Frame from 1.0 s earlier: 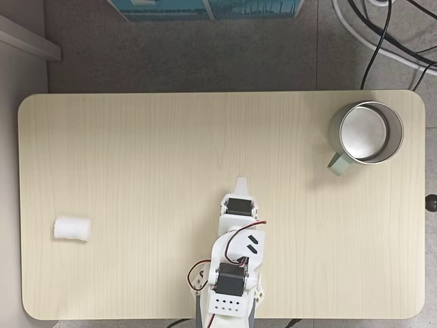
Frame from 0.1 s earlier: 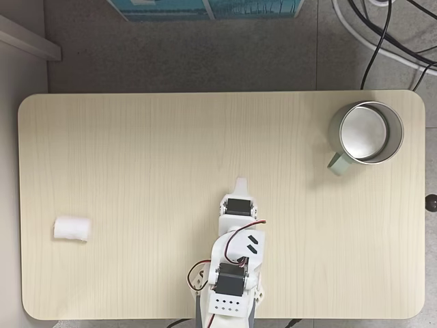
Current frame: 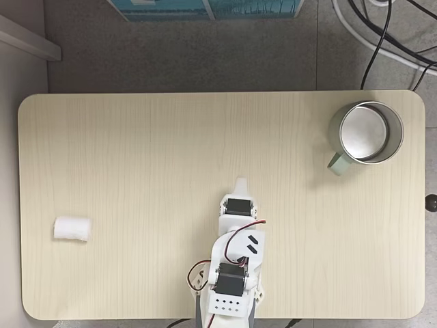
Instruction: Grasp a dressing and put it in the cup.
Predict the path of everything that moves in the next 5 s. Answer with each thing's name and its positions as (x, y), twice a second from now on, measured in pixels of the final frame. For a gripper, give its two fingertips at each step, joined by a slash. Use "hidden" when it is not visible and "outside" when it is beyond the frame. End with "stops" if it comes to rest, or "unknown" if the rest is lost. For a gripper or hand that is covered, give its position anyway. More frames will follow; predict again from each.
white gauze roll: (72, 229) (72, 229) (72, 229) (72, 229) (72, 229) (73, 229) hidden (246, 152) (268, 147) (305, 137) (342, 127)
white robot gripper: (241, 178)/(241, 180) (202, 181)/(207, 182) (132, 191)/(141, 195) (74, 206)/(82, 223) (82, 213)/(77, 239) (76, 222)/(73, 238) (81, 206)/(84, 216) (189, 162)/(189, 173) (278, 136)/(270, 149) (329, 127)/(311, 143) (380, 118)/(352, 136)

